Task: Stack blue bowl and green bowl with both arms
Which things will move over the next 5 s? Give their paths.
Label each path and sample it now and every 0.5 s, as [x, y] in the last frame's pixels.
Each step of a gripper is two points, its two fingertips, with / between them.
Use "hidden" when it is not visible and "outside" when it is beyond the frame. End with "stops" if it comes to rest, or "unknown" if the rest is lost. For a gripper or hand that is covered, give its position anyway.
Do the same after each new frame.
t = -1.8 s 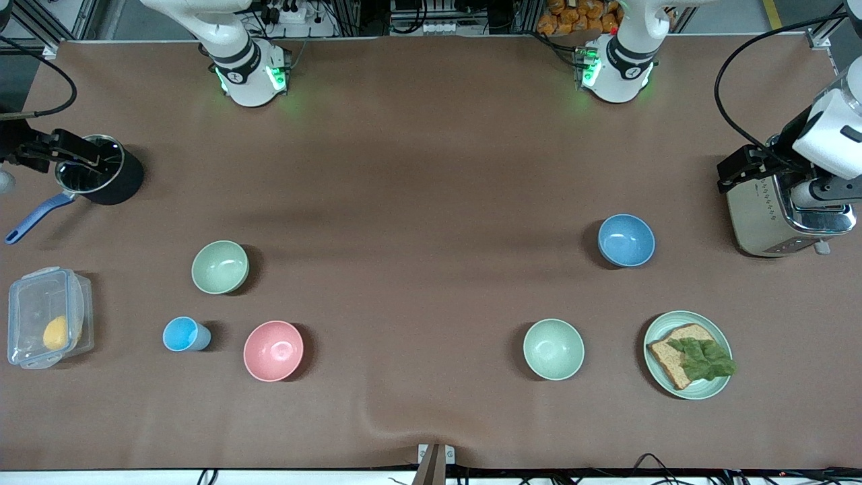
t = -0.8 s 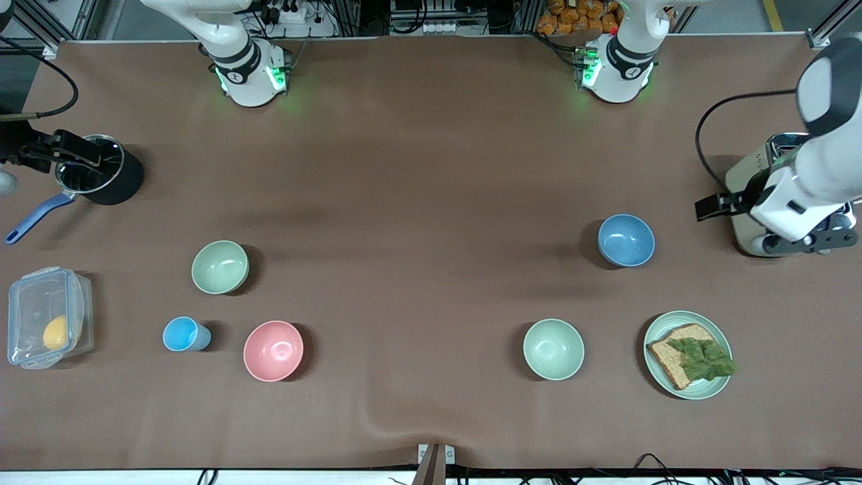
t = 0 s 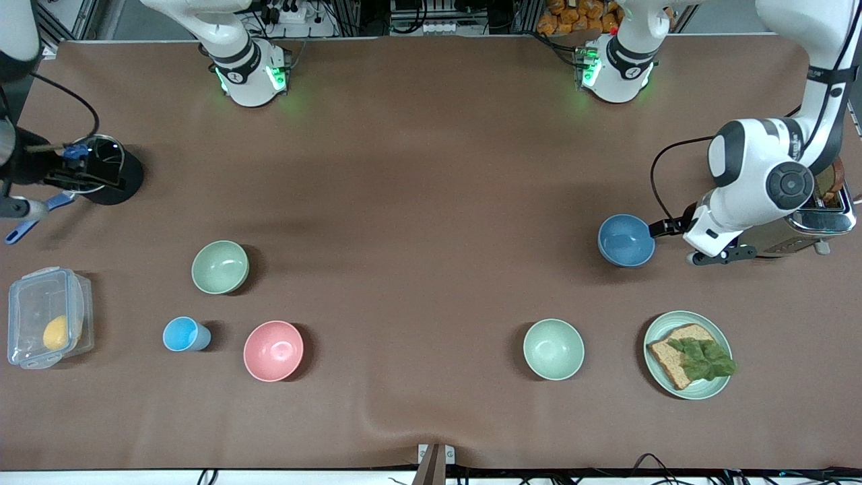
blue bowl: [626, 241] [627, 244] [627, 246] [630, 250] [629, 251] [616, 246] [593, 244] [570, 244] [567, 245] [546, 243] [515, 241]
green bowl: [220, 267] [220, 267] [220, 267] [220, 267] [226, 267] [243, 264] [301, 265] [354, 265] [380, 272] [401, 271] [420, 265]
robot's left gripper: [655, 235]/[692, 229] [645, 240]/[679, 235] [647, 242]/[662, 239] [655, 249]/[657, 248] [658, 252]/[659, 252] [645, 246]/[647, 246] [620, 244]/[622, 243] [597, 241]/[599, 241] [595, 242]/[597, 242] [595, 242]/[597, 242] [554, 235]/[556, 234]
robot's right gripper: [73, 185]/[123, 185] [130, 238]/[171, 238] [170, 262]/[206, 259] [186, 264]/[220, 261] [210, 262]/[222, 261] [222, 266]/[225, 266] [292, 266]/[295, 266] [333, 260]/[336, 260] [368, 257]/[371, 258] [396, 259]/[398, 260] [416, 244]/[427, 253]

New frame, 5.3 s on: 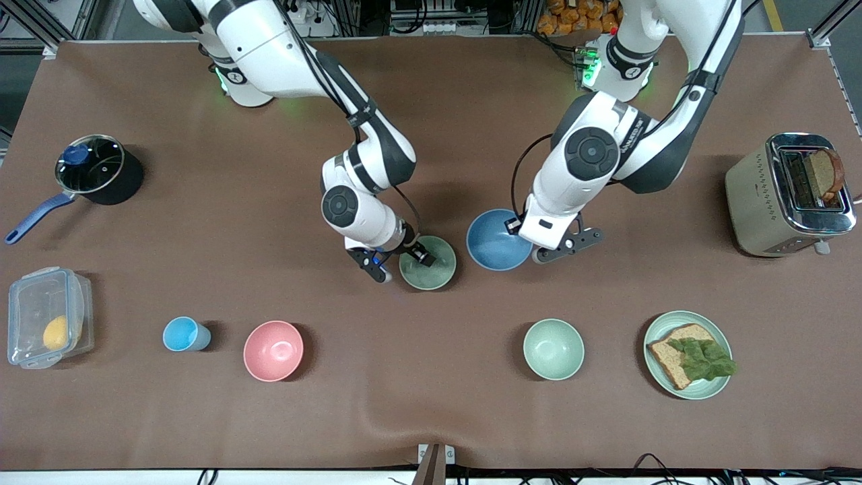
blue bowl: [500, 240] [490, 246] [458, 255] [437, 261] [426, 262] stops
robot's left gripper: [526, 232]/[528, 231] [517, 237]/[518, 236] [482, 243]/[484, 242] [460, 252]/[462, 251] [445, 251]/[446, 250] [444, 251]/[446, 250] [445, 250]/[446, 249] [438, 254]/[453, 244] [455, 272]/[485, 251] [584, 245]/[626, 223] [664, 208]/[715, 197]
robot's right gripper: [412, 241]/[431, 258] [370, 253]/[390, 280] [370, 257]/[385, 288] [371, 272]/[383, 303] [369, 280]/[379, 313] [376, 275]/[386, 308] [393, 266]/[403, 299] [393, 268]/[403, 300] [393, 268]/[404, 299] [371, 272]/[385, 302] [286, 254]/[315, 276]

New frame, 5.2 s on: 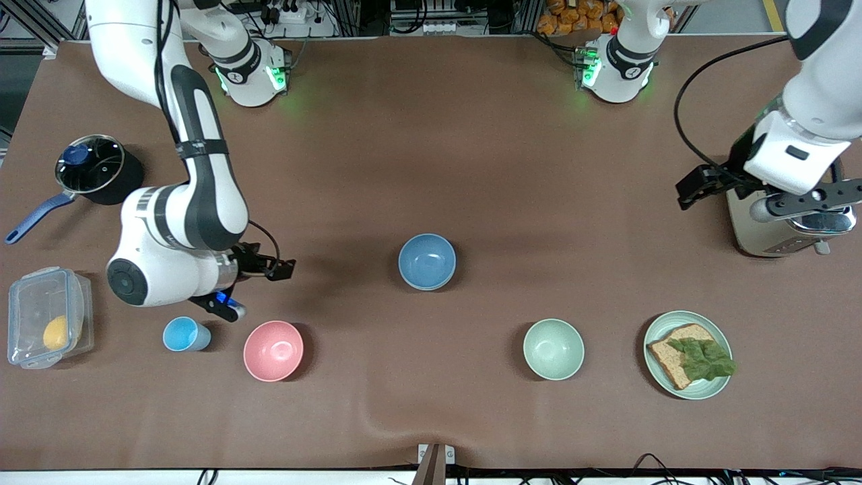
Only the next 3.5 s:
robot's left gripper: [684, 206]/[736, 195] [701, 193]/[755, 183] [702, 189]/[756, 178] [707, 184]/[762, 174] stops
robot's right gripper: [260, 247]/[293, 263] [197, 213]/[237, 214] [154, 140]/[201, 133] [141, 100]/[188, 88] [96, 107]/[145, 100] [80, 144]/[131, 136] [78, 155]/[130, 147] [70, 159]/[122, 152]

